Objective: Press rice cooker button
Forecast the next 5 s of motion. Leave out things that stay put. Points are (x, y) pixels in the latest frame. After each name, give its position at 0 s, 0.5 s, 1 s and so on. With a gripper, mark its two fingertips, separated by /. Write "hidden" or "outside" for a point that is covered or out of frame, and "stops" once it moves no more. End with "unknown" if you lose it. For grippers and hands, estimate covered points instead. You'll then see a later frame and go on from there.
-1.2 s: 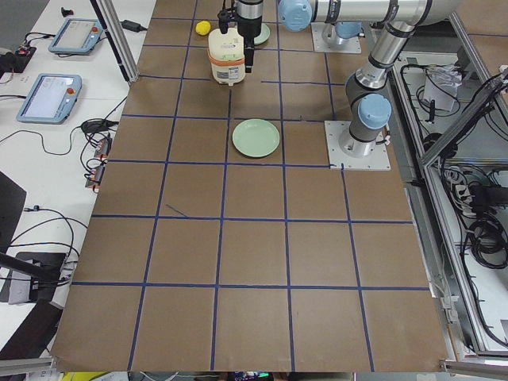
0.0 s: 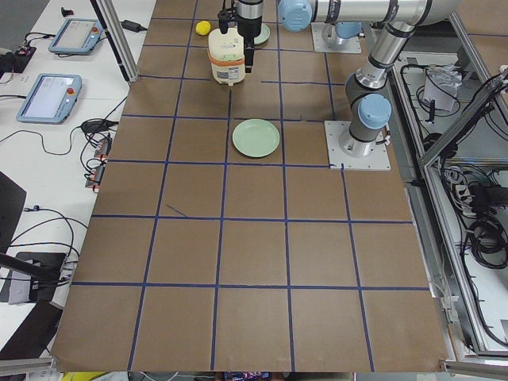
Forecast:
left gripper: (233, 14)/(234, 14) (233, 15)/(234, 15) (232, 18)/(234, 18) (231, 23)/(232, 23) (230, 27)/(232, 27) (230, 28)/(232, 28) (230, 29)/(232, 29) stops

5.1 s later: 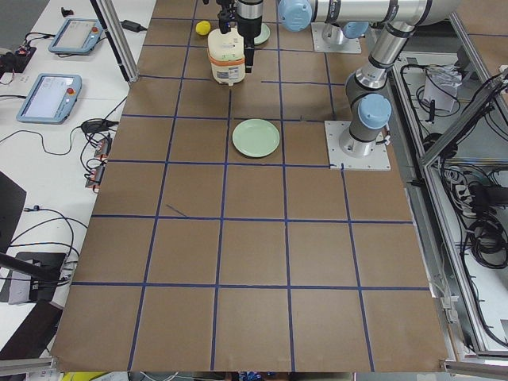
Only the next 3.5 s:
left gripper: (229, 33)/(230, 33) (230, 30)/(231, 30) (231, 24)/(232, 24) (231, 20)/(233, 20) (232, 17)/(234, 17) stops

